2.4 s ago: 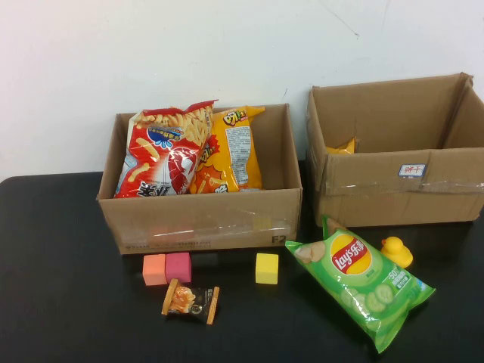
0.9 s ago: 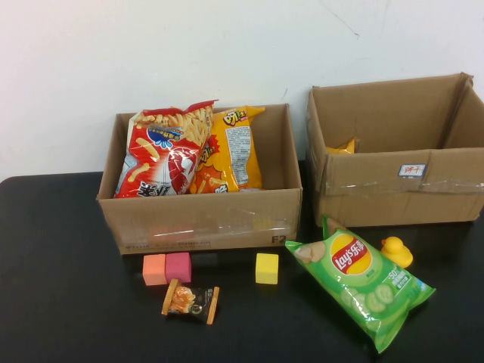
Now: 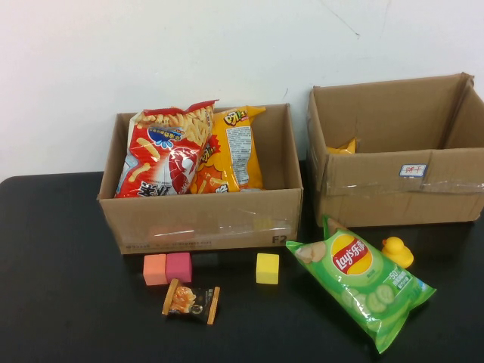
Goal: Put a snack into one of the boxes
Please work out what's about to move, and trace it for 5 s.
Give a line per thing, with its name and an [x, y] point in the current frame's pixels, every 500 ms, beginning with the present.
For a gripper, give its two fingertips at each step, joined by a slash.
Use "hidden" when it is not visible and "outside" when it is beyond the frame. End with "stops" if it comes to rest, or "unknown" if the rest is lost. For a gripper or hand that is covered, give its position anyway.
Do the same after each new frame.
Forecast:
small black and orange snack packet: [191, 302] [191, 302] [191, 302] [191, 302] [191, 302] [191, 302] [192, 302] [196, 299] [204, 288] [220, 284] [221, 282]
robot's left gripper: outside outside [24, 346]/[24, 346] [131, 306]/[131, 306] [192, 286]/[216, 296] [176, 284]/[221, 294] [170, 313]/[215, 320] [182, 311]/[222, 322] [169, 313]/[202, 326] [206, 279]/[233, 302] [215, 280]/[241, 304]

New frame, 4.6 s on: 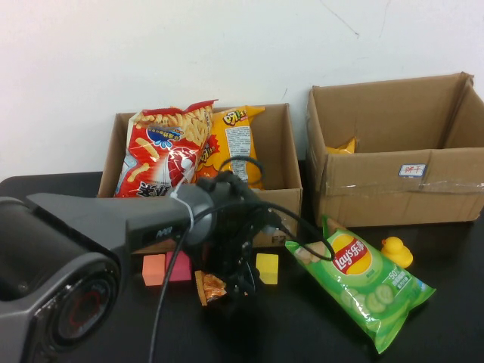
small black and orange snack packet: [223, 284] [221, 281] [215, 296] [224, 318] [224, 318] [224, 318] [224, 318] [228, 322] [304, 239] hidden hidden
robot's left gripper: [207, 271]/[234, 293] [214, 282]/[239, 306] [218, 305]/[232, 317] [229, 306]/[240, 315] [274, 239]/[286, 246] [223, 304]/[242, 322] [211, 313]/[241, 347] [227, 331]/[234, 339] [308, 251]/[314, 255] [387, 63]/[393, 64] [347, 127]/[363, 134]

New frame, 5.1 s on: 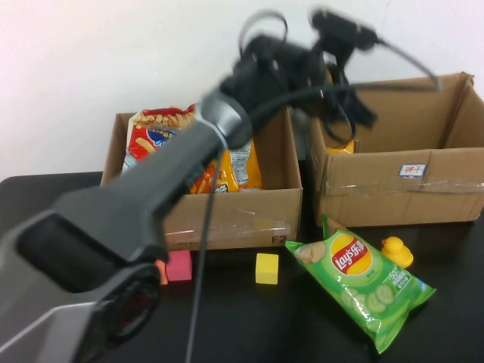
green Lay's chip bag: [361, 280] [361, 280] [361, 280] [361, 280] [361, 280] [361, 280] [361, 280] [355, 284] [350, 283] [317, 231] [277, 165]
yellow cube: [267, 268] [267, 268] [267, 268] [267, 268] [267, 268] [267, 268] [267, 268] [267, 268] [264, 271] [260, 279] [255, 289]
robot's left gripper: [342, 107]/[348, 110] [270, 55]/[270, 55] [183, 54]/[183, 54] [148, 198]/[148, 198] [77, 284]/[77, 284] [59, 310]/[60, 311] [65, 300]/[65, 300] stops
robot's right gripper: outside outside outside outside [460, 274]/[476, 271] [395, 241]/[424, 238] [352, 248]/[377, 237] [347, 278]/[371, 267] [350, 281]/[354, 279] [341, 315]/[342, 314] [316, 259]/[316, 259]

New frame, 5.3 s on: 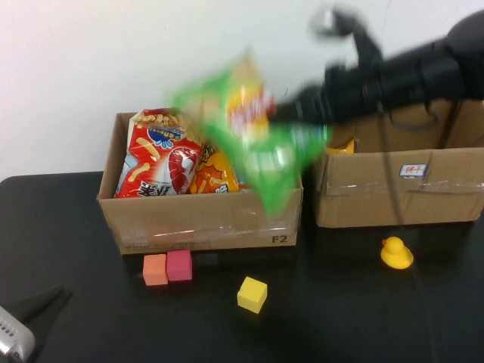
robot's left gripper: [63, 296]/[63, 296] [59, 298]/[60, 298] [59, 299]/[59, 299] [59, 299]/[59, 299] [64, 299]/[64, 299] [64, 310]/[65, 310] [65, 314]/[65, 314] [35, 325]/[35, 325] outside outside outside
robot's right gripper: [275, 116]/[275, 115] [255, 98]/[272, 100] [274, 24]/[278, 22] [419, 107]/[420, 106] [479, 154]/[480, 154] outside outside stops

